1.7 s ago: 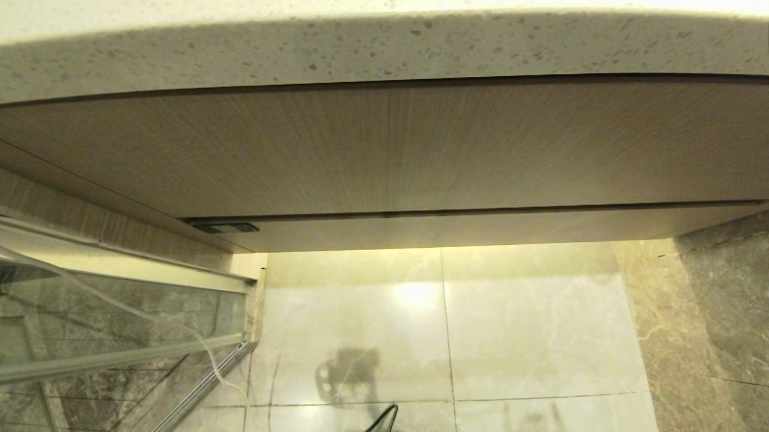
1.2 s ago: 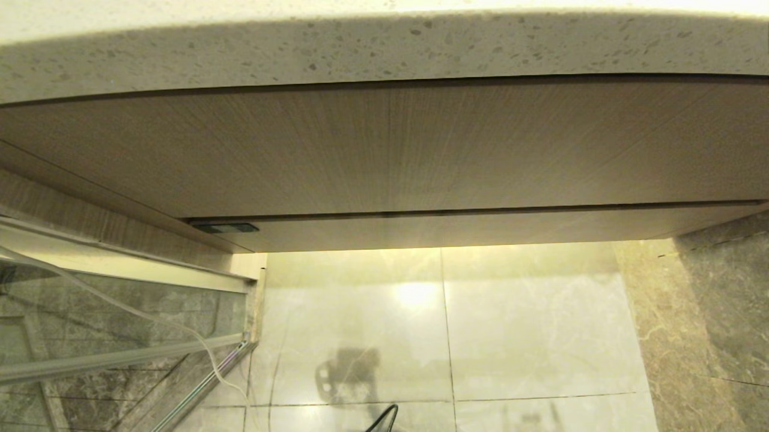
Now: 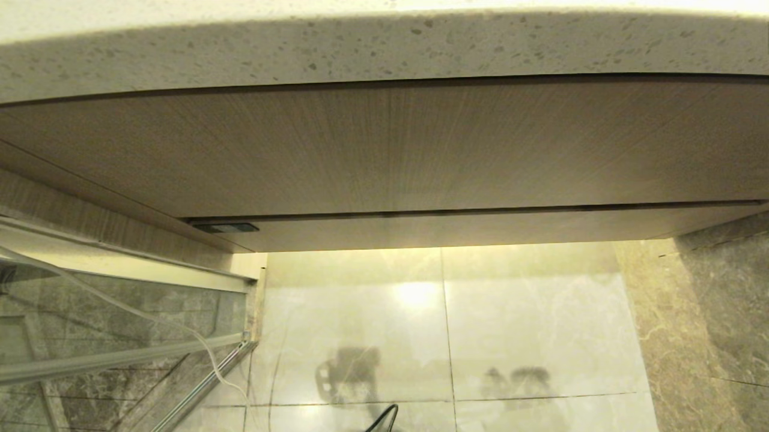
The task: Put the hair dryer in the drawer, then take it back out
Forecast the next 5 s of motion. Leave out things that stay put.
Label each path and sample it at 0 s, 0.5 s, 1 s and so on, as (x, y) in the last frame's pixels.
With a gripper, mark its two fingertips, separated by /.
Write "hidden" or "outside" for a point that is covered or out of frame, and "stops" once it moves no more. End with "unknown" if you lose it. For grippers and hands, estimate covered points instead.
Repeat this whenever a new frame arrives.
robot's right gripper: outside outside/(762, 392) outside/(697, 353) (654, 393)/(651, 354) (644, 360)/(643, 358) (651, 377)/(651, 375) (636, 367)/(636, 365) (611, 330)/(611, 328) (588, 289)/(588, 287) (554, 270)/(553, 268) (549, 263)/(549, 261)

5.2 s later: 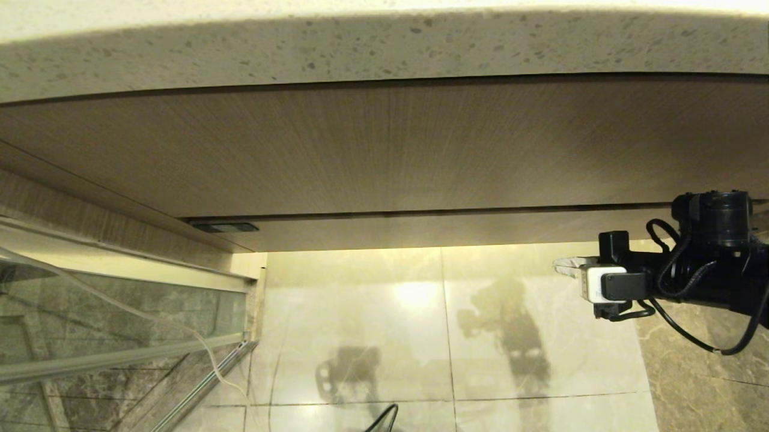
robot's right gripper: (551, 265)/(551, 263) (561, 272)/(561, 270) (568, 269)/(568, 267) (577, 270)/(577, 267) (578, 272)/(578, 256) (570, 281)/(568, 235) (558, 279)/(556, 225) (548, 264)/(549, 208) (543, 256)/(546, 202) (540, 258)/(543, 204) (541, 265)/(543, 213)

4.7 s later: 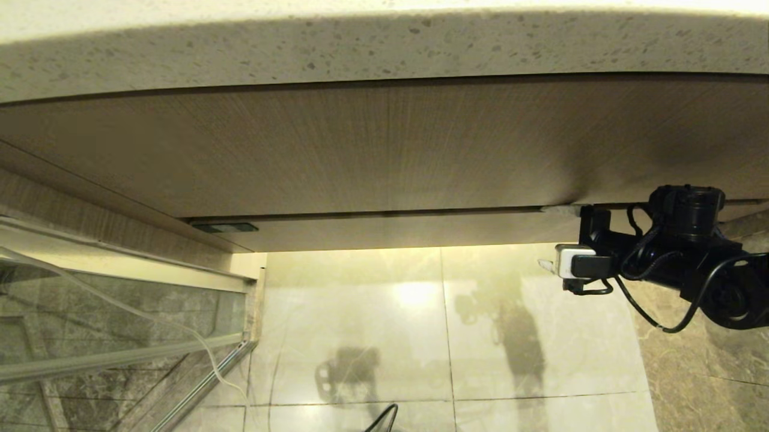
wooden vanity drawer: (466, 227) (466, 227) (466, 227) (466, 227) (466, 227) (466, 227) (466, 227) (466, 227) (466, 227) (467, 234) (468, 263)
robot's right gripper: (537, 259)/(540, 206) (547, 285)/(546, 231) (553, 293)/(550, 237) (560, 283)/(562, 224) (561, 278)/(568, 217) (549, 270)/(558, 211) (541, 265)/(551, 207) (538, 258)/(548, 203) (533, 256)/(544, 203) (535, 288)/(539, 234) (549, 324)/(545, 267)

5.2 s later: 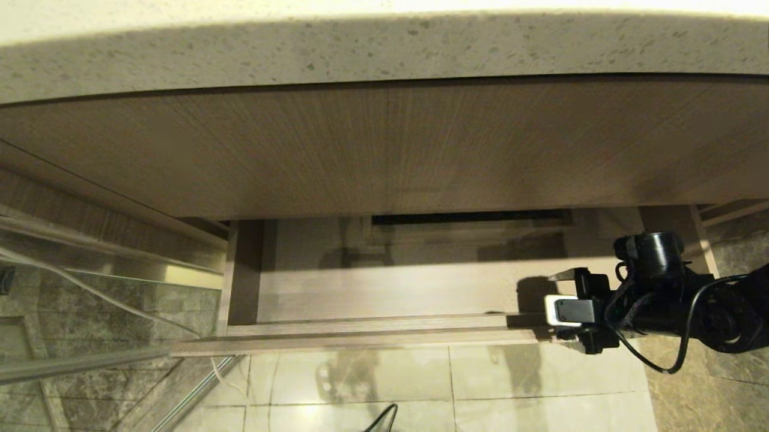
wooden vanity drawer: (469, 275) (467, 252) (468, 250) (469, 264) (470, 277) (471, 292) (472, 306) (473, 317) stops
robot's right gripper: (555, 334)/(548, 275) (569, 335)/(561, 275) (580, 331)/(572, 271) (579, 325)/(568, 262) (659, 335)/(627, 254) (681, 293)/(668, 257) (756, 309)/(755, 306) outside stops

